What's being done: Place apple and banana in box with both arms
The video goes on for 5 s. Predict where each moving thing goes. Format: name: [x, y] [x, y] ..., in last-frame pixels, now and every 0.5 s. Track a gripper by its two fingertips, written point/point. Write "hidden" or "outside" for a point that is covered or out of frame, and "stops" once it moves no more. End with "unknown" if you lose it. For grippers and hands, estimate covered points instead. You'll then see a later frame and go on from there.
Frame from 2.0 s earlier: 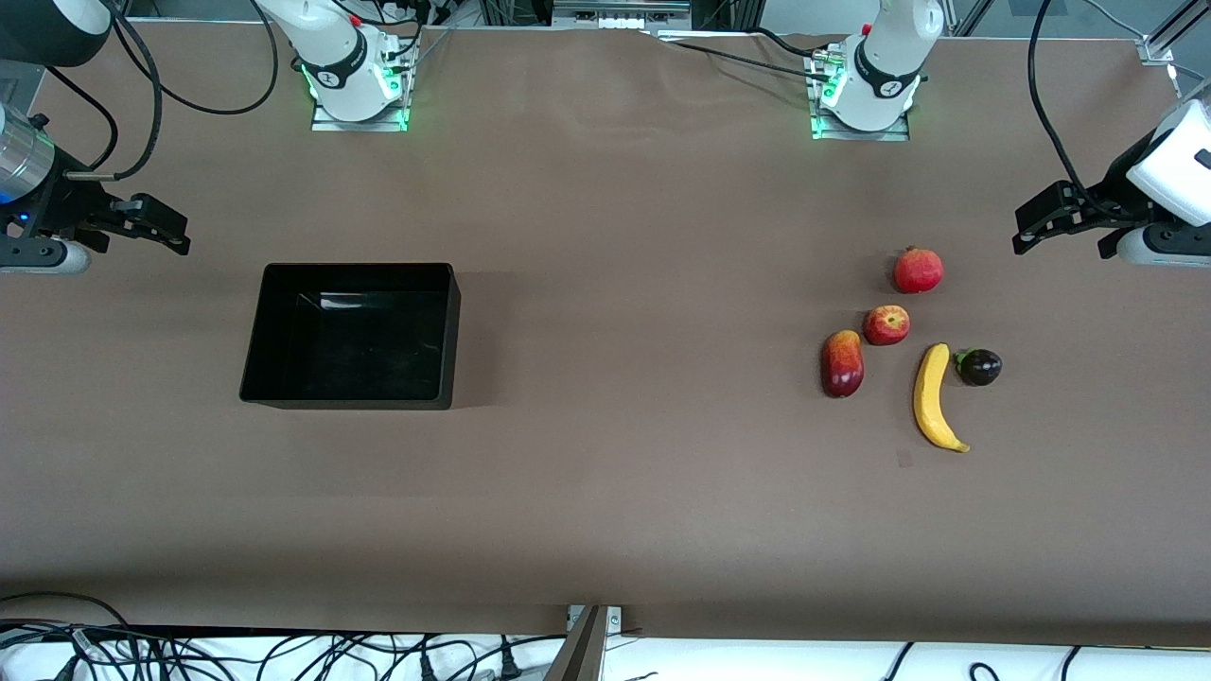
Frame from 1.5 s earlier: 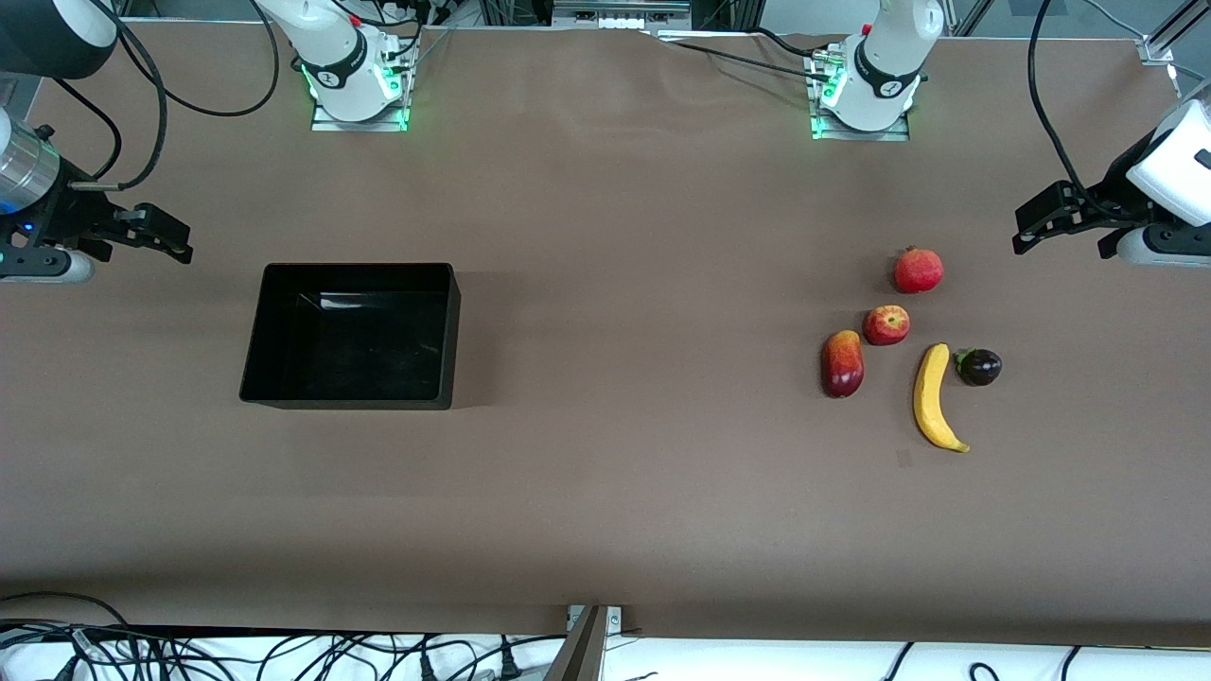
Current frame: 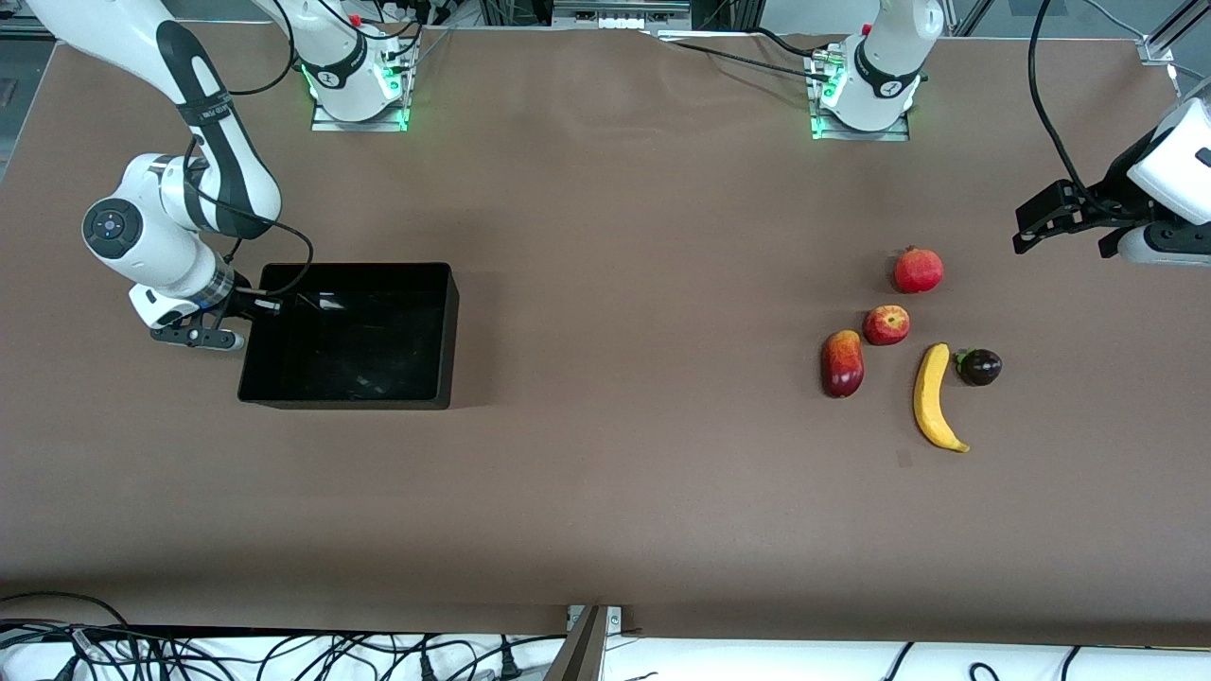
black box: [350, 335] [361, 353] [517, 361] [684, 361] [708, 346] [717, 335] stops
robot's left gripper: [1018, 247]/[1097, 251] [1019, 247]/[1097, 250] [1019, 247]/[1097, 250] [1019, 247]/[1098, 250] [1021, 247]/[1100, 250] [1023, 247]/[1101, 250] [1024, 245]/[1102, 248] [1010, 249]/[1087, 253] [956, 286]/[1022, 291] [891, 312]/[946, 316] [870, 308]/[920, 315]
robot's right gripper: [259, 319]/[277, 321] [283, 331]/[285, 331] [426, 332]/[428, 332] [594, 328]/[595, 329] [617, 323]/[619, 323] [618, 323]/[638, 321] [528, 316]/[587, 315] [300, 337]/[365, 341] [160, 293]/[234, 291] [135, 247]/[206, 248] [125, 239]/[196, 241]

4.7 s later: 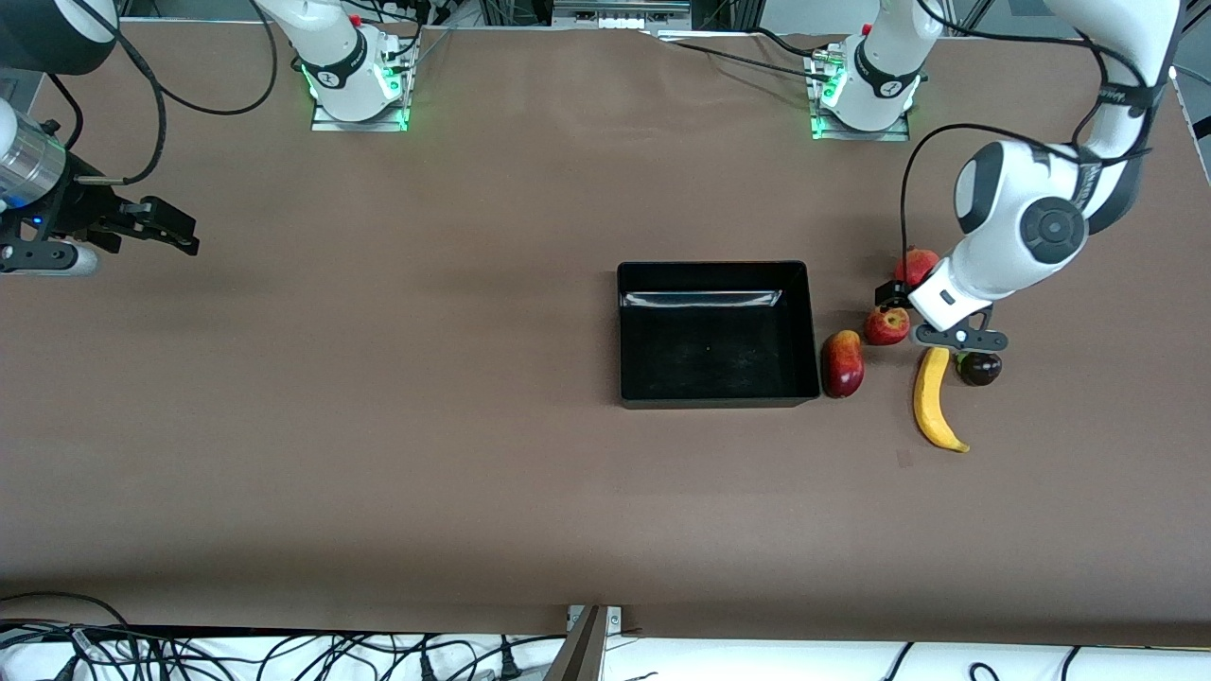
robot's left gripper: [884, 308]/[937, 313] [865, 313]/[914, 320] [860, 320]/[907, 328] [870, 321]/[904, 327] [819, 304]/[856, 313] [695, 274]/[732, 277] [639, 295]/[673, 294] [641, 310]/[674, 309] [635, 313]/[671, 312] [649, 325]/[699, 321] [793, 334]/[847, 336]

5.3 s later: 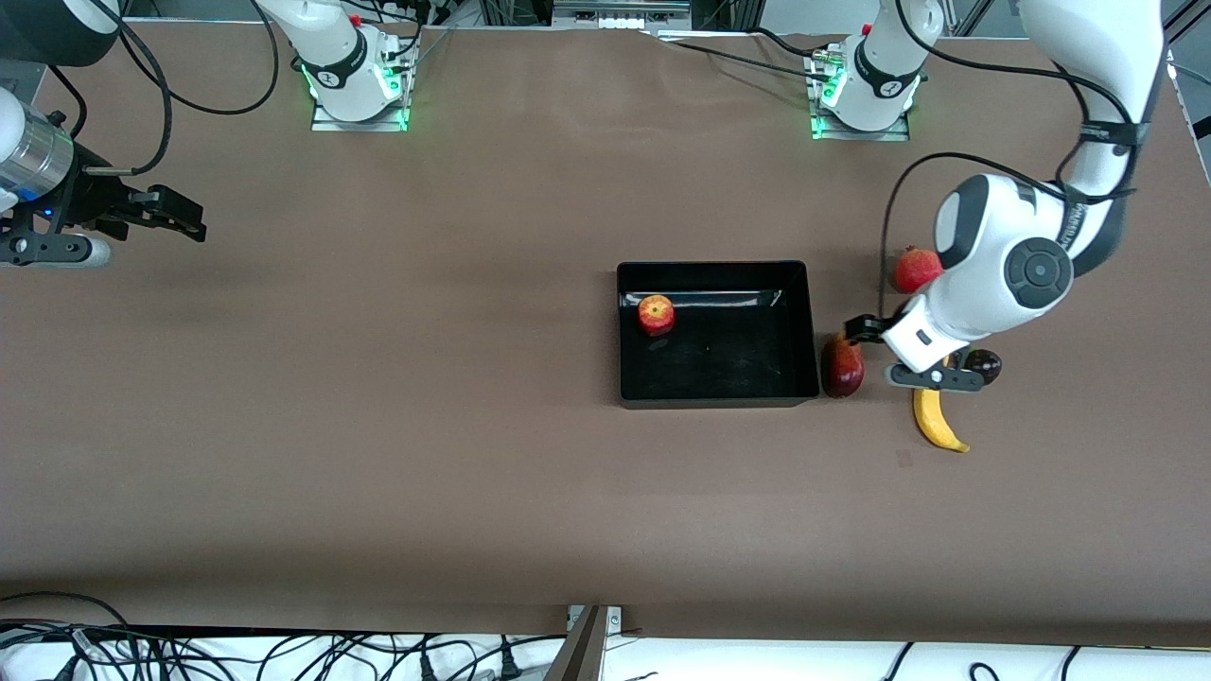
yellow banana: [935, 399] [935, 399] [935, 399] [931, 398] [878, 384] [766, 323] [751, 317] [740, 319] [740, 337] [735, 343] [729, 351]
robot's left gripper: [850, 340]/[903, 346] [894, 368]/[948, 375] [898, 381]/[950, 389] [913, 386]/[936, 392] [859, 371]/[877, 375] [737, 311]/[756, 311] [721, 299]/[740, 299] [715, 315]/[733, 312] [723, 340]/[740, 335] [719, 345]/[736, 340] [706, 351]/[749, 338]

